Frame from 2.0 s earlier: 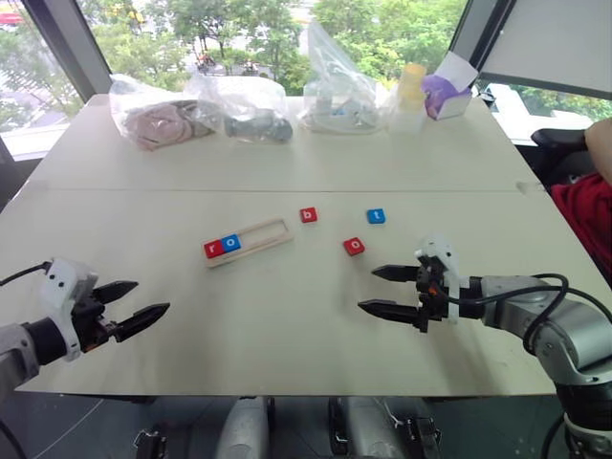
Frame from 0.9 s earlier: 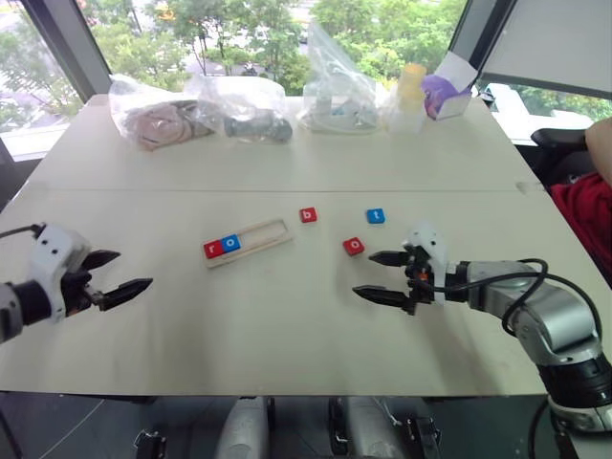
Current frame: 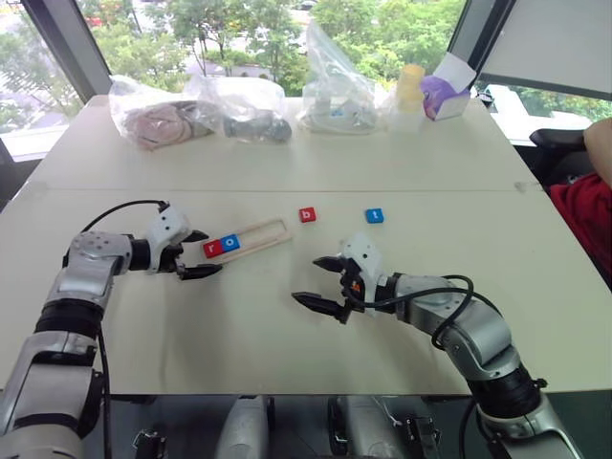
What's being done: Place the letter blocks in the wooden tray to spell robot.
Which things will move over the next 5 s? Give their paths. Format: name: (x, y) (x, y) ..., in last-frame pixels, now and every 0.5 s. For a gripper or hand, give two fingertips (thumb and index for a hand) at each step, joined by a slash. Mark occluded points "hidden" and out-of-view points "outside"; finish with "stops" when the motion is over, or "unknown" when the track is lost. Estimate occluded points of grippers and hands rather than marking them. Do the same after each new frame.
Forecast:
wooden tray: (247, 243) (250, 246) (272, 279) (278, 278) (267, 281) stops
red letter r block: (212, 249) (217, 253) (236, 278) (243, 276) (231, 279) stops
blue letter o block: (229, 243) (235, 247) (255, 276) (262, 275) (251, 277) stops
red letter b block: (307, 214) (308, 218) (304, 218) (304, 218) (292, 218) (297, 216) (300, 214) (348, 212) (408, 242) (404, 267) (404, 267)
red letter o block: hidden (352, 249) (349, 248) (349, 248) (338, 246) hidden hidden (342, 246) stops
blue letter t block: (374, 215) (374, 219) (370, 217) (370, 217) (358, 215) stops
left gripper: (209, 236)/(223, 267) (217, 242)/(228, 270) (240, 265)/(240, 298) (249, 263)/(247, 301) (219, 272)/(219, 312) (176, 208)/(204, 237) (178, 209)/(210, 237) (220, 209)/(246, 244) (282, 223)/(298, 266) (295, 235)/(308, 279) (279, 272)/(280, 319)
right gripper: (312, 261)/(291, 294) (319, 259)/(297, 291) (367, 244)/(340, 266) (366, 248)/(338, 268) (352, 225)/(321, 243) (306, 206)/(280, 218) (305, 209)/(285, 217) (355, 208)/(336, 214) (417, 237)/(393, 241) (414, 253)/(382, 254) (418, 229)/(398, 265)

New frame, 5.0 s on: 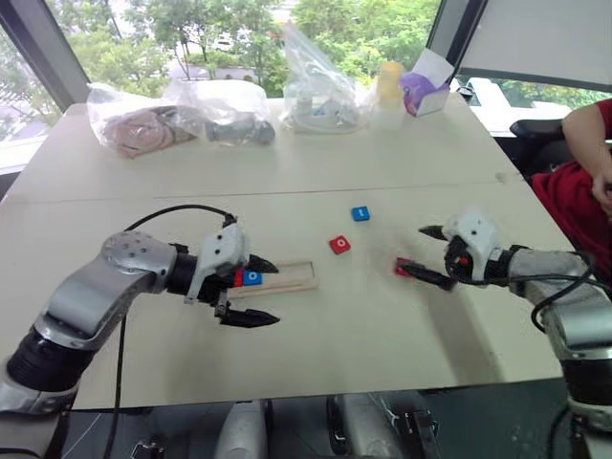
red letter b block: (404, 267) (404, 267) (357, 257) (309, 248) (274, 266) (268, 272) stops
left gripper: (279, 272)/(280, 319) (279, 258)/(285, 305) (242, 255)/(253, 298) (205, 252)/(221, 291) (189, 254)/(207, 294) (195, 255)/(212, 296) (198, 256)/(216, 296) (201, 255)/(219, 294) (249, 229)/(267, 272) (271, 239)/(286, 278) (270, 240)/(286, 278)
right gripper: (418, 229)/(398, 265) (409, 251)/(395, 285) (358, 244)/(348, 271) (307, 237)/(300, 258) (270, 254)/(267, 276) (263, 261)/(261, 282) (263, 262)/(261, 283) (262, 252)/(260, 292) (348, 206)/(316, 219) (345, 236)/(323, 246) (345, 239)/(329, 247)

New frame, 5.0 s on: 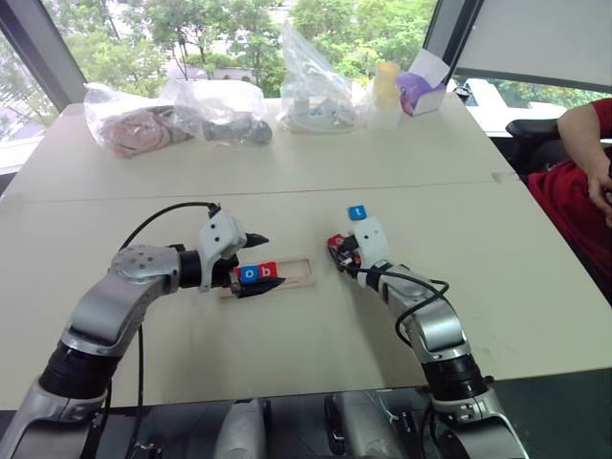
red letter o block: (337, 243) (389, 250) (402, 272) (403, 272) (400, 271) (380, 270) (340, 269) (301, 268) (285, 268) stops
left gripper: (270, 240)/(286, 278) (295, 242)/(308, 285) (309, 249)/(318, 294) (291, 249)/(300, 297) (278, 259)/(285, 310) (258, 260)/(269, 308) (230, 257)/(244, 301) (202, 253)/(220, 294) (194, 251)/(212, 291) (209, 245)/(228, 284) (253, 220)/(275, 256)
right gripper: (345, 239)/(329, 247) (399, 248)/(381, 251) (406, 258)/(372, 265) (417, 237)/(390, 264) (401, 258)/(398, 290) (378, 260)/(377, 281) (339, 259)/(338, 280) (300, 258)/(298, 279) (281, 253)/(280, 281) (294, 237)/(287, 272) (357, 203)/(330, 220)

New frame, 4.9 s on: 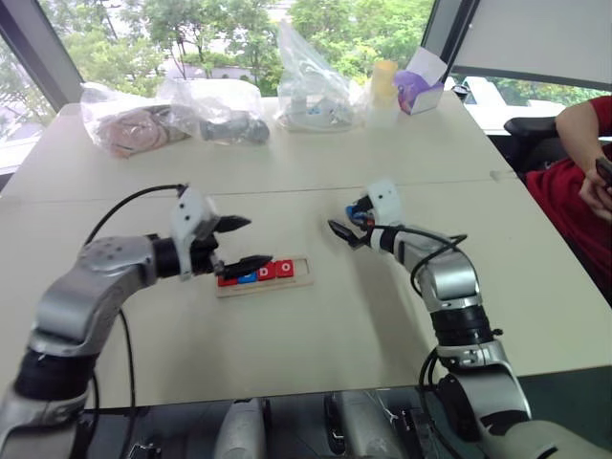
blue letter t block: (355, 211) (355, 211) (355, 210) (361, 242) (369, 264) (369, 270) (368, 272) (367, 273) (341, 268) (314, 267) (296, 266)
left gripper: (251, 221)/(274, 256) (258, 218)/(280, 253) (265, 214)/(286, 251) (284, 237)/(300, 279) (292, 245)/(304, 290) (275, 243)/(286, 289) (253, 247)/(263, 293) (230, 251)/(240, 297) (220, 258)/(230, 304) (210, 264)/(222, 309) (205, 268)/(217, 310)
right gripper: (357, 203)/(328, 221) (360, 204)/(337, 216) (363, 206)/(345, 211) (371, 237)/(353, 244) (376, 250)/(353, 263) (385, 236)/(358, 249) (375, 249)/(362, 266) (366, 263)/(367, 284) (340, 258)/(340, 277) (312, 257)/(312, 276) (295, 256)/(295, 275)
human hand on the left: (605, 184)/(601, 207) (607, 179)/(603, 200) (608, 175)/(604, 193) stops

